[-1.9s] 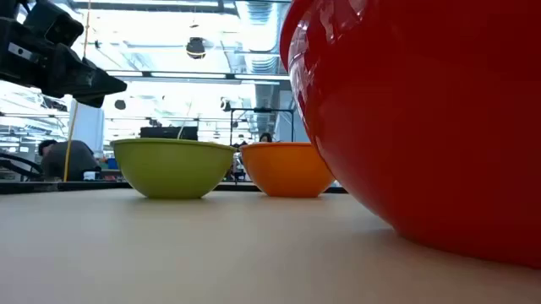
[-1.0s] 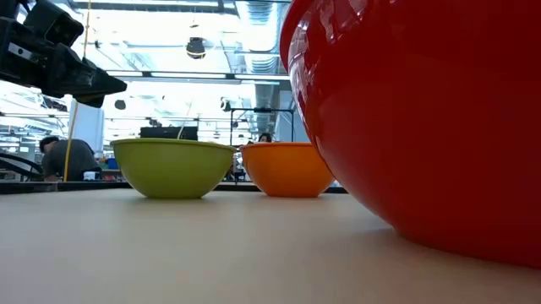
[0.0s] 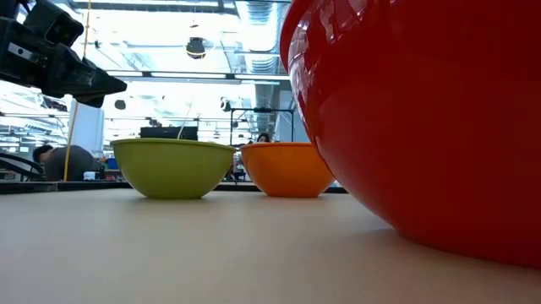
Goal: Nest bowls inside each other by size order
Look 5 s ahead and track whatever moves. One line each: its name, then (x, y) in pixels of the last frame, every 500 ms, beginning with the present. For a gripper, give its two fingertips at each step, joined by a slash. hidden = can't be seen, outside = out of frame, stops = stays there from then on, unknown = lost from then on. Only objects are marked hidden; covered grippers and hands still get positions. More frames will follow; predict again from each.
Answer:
orange bowl: (292, 169) (292, 169) (292, 169) (292, 169) (292, 169) (292, 169) (292, 169) (294, 123) (295, 86) hidden hidden
robot's left gripper: (125, 87)/(124, 86) (125, 82)/(124, 81) (137, 86)/(137, 84) (140, 69)/(140, 67) (134, 76)/(134, 76) (129, 98)/(135, 93) (125, 103)/(138, 93) (121, 105)/(135, 95) (119, 106)/(132, 98) (114, 104)/(129, 96) (114, 104)/(128, 96)
robot's right gripper: (430, 90)/(421, 101) (430, 90)/(421, 100) (428, 91)/(420, 101) (410, 71)/(407, 84) (345, 100)/(351, 112) (325, 136)/(342, 145) (320, 174)/(338, 181) (322, 166)/(323, 167) (324, 84)/(325, 85) outside (534, 64)/(536, 65)

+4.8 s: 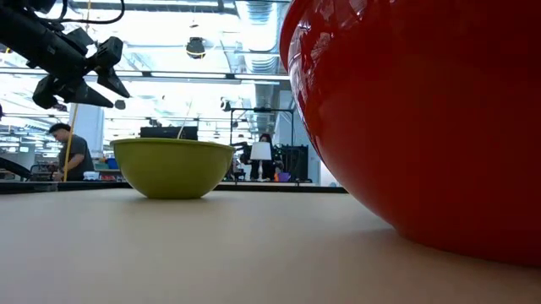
lime green bowl: (173, 167) (173, 167) (173, 167) (173, 167) (173, 167) (173, 167) (173, 167) (173, 167) (172, 162) (232, 135) (311, 50)
robot's left gripper: (114, 104)/(128, 96) (116, 105)/(130, 97) (118, 106)/(131, 97) (118, 106)/(131, 97) (118, 106)/(131, 97) (121, 109)/(135, 98) (123, 111)/(136, 99) (124, 117)/(138, 105) (125, 124)/(139, 113) (125, 128)/(140, 118) (124, 133)/(140, 124)
robot's right gripper: (502, 33)/(504, 35) (539, 87)/(539, 88) outside outside outside (385, 42)/(400, 70) (238, 100)/(249, 117) (217, 157)/(232, 165) (214, 173)/(219, 176) (250, 147)/(251, 147) (327, 71)/(328, 71)

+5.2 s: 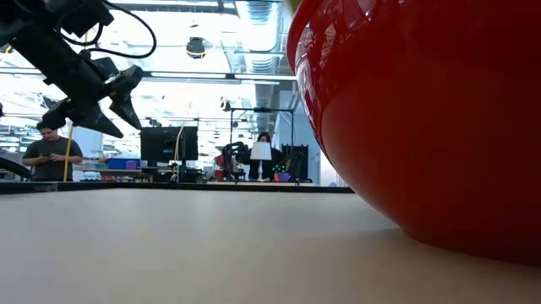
robot's left gripper: (123, 136)/(139, 129) (135, 136)/(151, 130) (145, 140)/(161, 134) (147, 141)/(162, 135) (147, 142)/(162, 135) stops
robot's right gripper: (354, 28)/(354, 29) (438, 2)/(439, 4) (488, 58)/(489, 60) (539, 104)/outside (537, 113)/(539, 114) outside outside (501, 74)/(524, 94) (431, 107)/(447, 114) (413, 130)/(422, 134) (412, 131)/(416, 137)

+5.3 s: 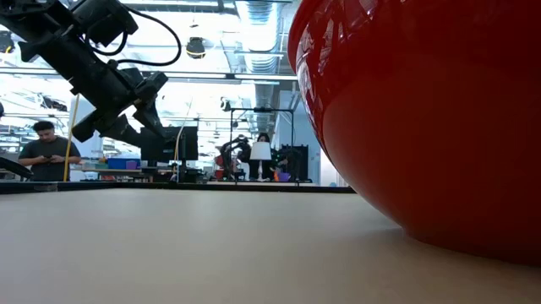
robot's right gripper: (417, 154)/(418, 161) (427, 190)/(429, 194) (423, 195)/(424, 196) (394, 174)/(394, 174) (345, 99)/(345, 99) outside outside (527, 83)/(529, 84) (531, 85)/(532, 86) outside (529, 134)/outside

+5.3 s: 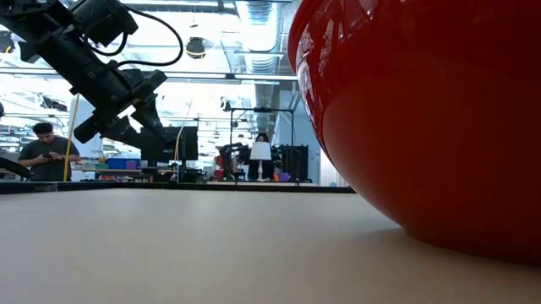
robot's left gripper: (151, 149)/(165, 139) (151, 149)/(165, 139) (151, 152)/(163, 140) (131, 165)/(143, 154) (118, 172)/(132, 164) (113, 173)/(127, 168) stops
robot's right gripper: (527, 121)/outside (487, 56)/(509, 74) outside/(291, 24) (134, 17)/(146, 44) (0, 37)/(27, 73) outside outside outside outside (63, 61)/(63, 61) (247, 0)/(247, 0)

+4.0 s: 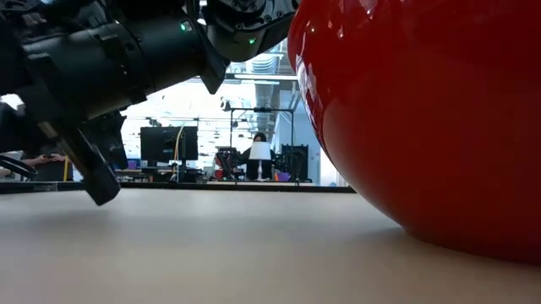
robot's left gripper: (112, 171)/(125, 166) (112, 171)/(124, 167) (114, 170)/(126, 166) (116, 168)/(129, 164) (116, 168)/(130, 163) (150, 148)/(160, 136) (172, 30)/(162, 1) (155, 53)/(144, 29) (158, 57)/(149, 36) stops
robot's right gripper: outside (63, 61)/(63, 61) (247, 0)/(247, 0) outside outside (471, 26)/(471, 26) (480, 57)/(480, 57) (485, 67)/(485, 67) (497, 116)/(497, 116) (504, 140)/(506, 143) (516, 147)/(528, 159)

